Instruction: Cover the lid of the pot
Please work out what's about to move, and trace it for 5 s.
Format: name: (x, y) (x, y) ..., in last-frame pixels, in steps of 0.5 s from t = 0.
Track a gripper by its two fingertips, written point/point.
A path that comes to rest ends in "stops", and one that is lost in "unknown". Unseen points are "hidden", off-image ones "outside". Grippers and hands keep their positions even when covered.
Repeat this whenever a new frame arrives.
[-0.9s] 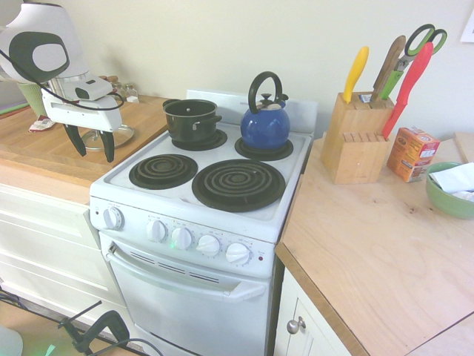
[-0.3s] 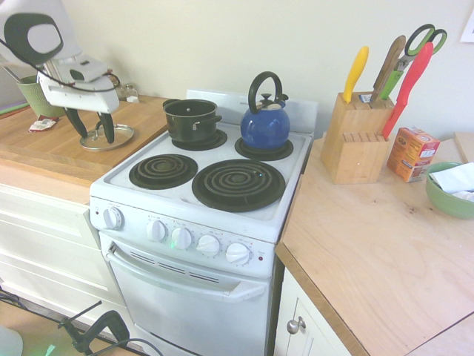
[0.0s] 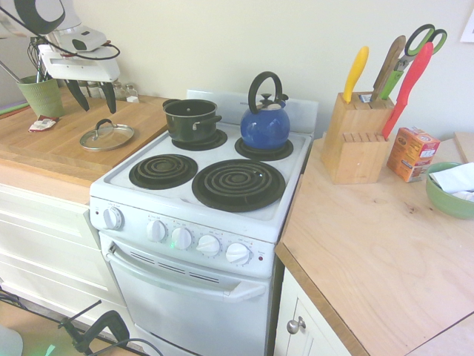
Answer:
glass pot lid: (107, 136) (107, 136) (107, 136) (107, 136) (107, 136) (109, 135) (110, 106) (151, 86) (175, 91) (185, 100) (189, 103)
gripper: (113, 109)/(89, 106) (115, 121)/(94, 118) (119, 127)/(99, 124) (114, 129)/(99, 127) (109, 129)/(101, 127) (109, 127)/(109, 127) (111, 95)/(111, 95) (153, 67)/(153, 67) (184, 83)/(184, 83) (187, 93)/(187, 93) (191, 97)/(191, 97)

